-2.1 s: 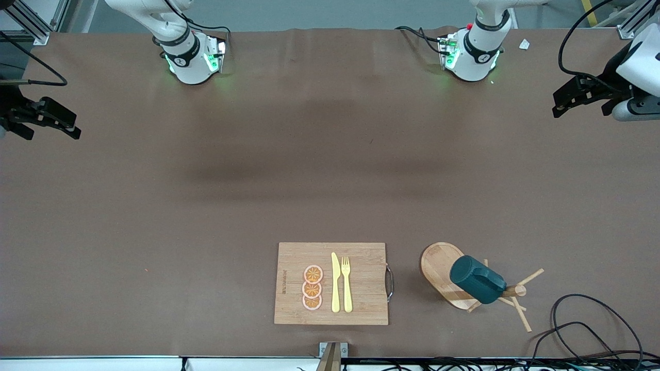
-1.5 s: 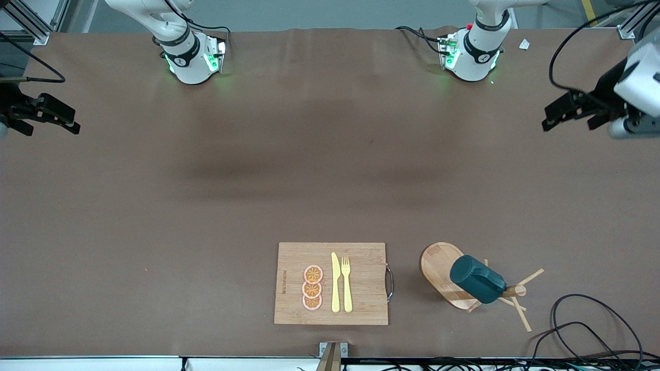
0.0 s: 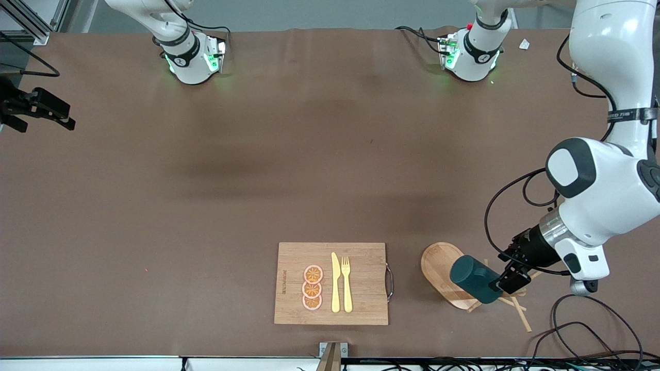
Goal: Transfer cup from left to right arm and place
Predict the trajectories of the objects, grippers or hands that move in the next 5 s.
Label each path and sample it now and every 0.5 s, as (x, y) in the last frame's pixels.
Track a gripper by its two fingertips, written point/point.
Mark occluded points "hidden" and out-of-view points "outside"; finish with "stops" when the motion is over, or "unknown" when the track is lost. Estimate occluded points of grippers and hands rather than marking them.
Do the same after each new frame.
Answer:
dark teal cup: (477, 279) (477, 280) (475, 284) (472, 283) (454, 275) (435, 267) (396, 242) (342, 207) (316, 185) (313, 180) (312, 178)
robot's left gripper: (493, 288)/(501, 261) (482, 297)/(485, 267) (477, 299)/(478, 268) (473, 297)/(473, 271) (472, 297)/(472, 271) (443, 285)/(447, 260) (359, 238)/(377, 219) (313, 204)/(335, 192) (301, 181)/(323, 173) (302, 183)/(323, 178) (297, 176)/(321, 171)

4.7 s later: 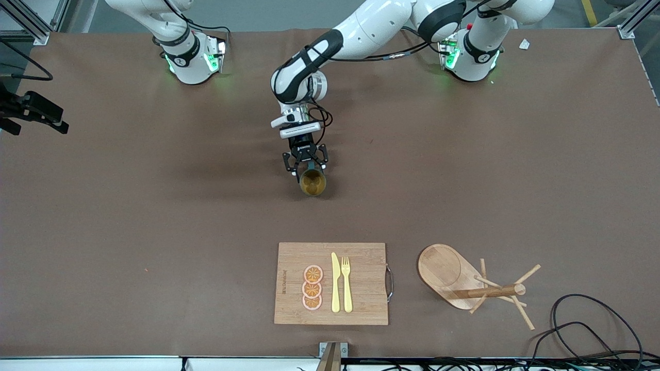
robot's left gripper: (300, 182)/(322, 177) (295, 171)/(320, 165) (292, 146)/(317, 136) (298, 138)/(326, 123) (375, 165)/(408, 143) (461, 182)/(498, 163) (524, 155)/(566, 144) (549, 131)/(594, 129) (546, 121)/(591, 122) stops
robot's right gripper: (21, 131)/(65, 130) (19, 131)/(64, 130) (32, 127)/(75, 125) (78, 134)/(119, 133) (151, 153)/(186, 158) (234, 161)/(260, 176) (279, 163)/(297, 185) (293, 175)/(308, 199) (299, 177)/(313, 201) (304, 177)/(317, 201) (311, 176)/(323, 199)

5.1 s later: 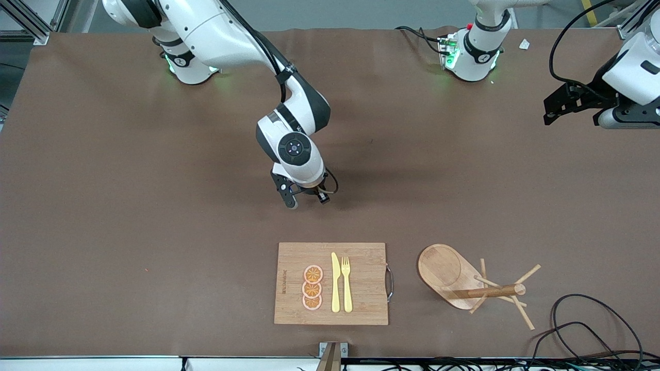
dark teal cup: hidden hidden hidden hidden (189, 175) (170, 174) (151, 176) (151, 173) (150, 173) stops
robot's right gripper: (312, 178)/(323, 197) (319, 188)/(320, 189) (317, 185)/(318, 186) (282, 175)/(283, 175) (211, 169)/(212, 169) (181, 165)/(183, 165) (156, 169)/(158, 169) (155, 167)/(156, 167) (158, 168)/(159, 167) (149, 168)/(150, 168) (149, 170)/(156, 168)

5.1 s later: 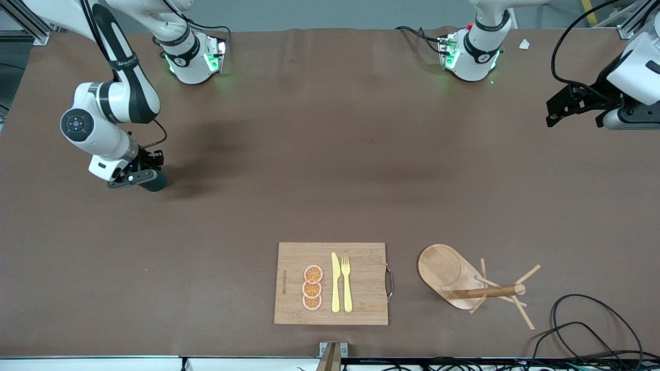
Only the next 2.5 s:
robot's right gripper: (148, 170)/(156, 168) (131, 169)/(158, 161) (92, 155)/(127, 148) (58, 138)/(96, 138) (31, 133)/(73, 133) (28, 134)/(71, 134)

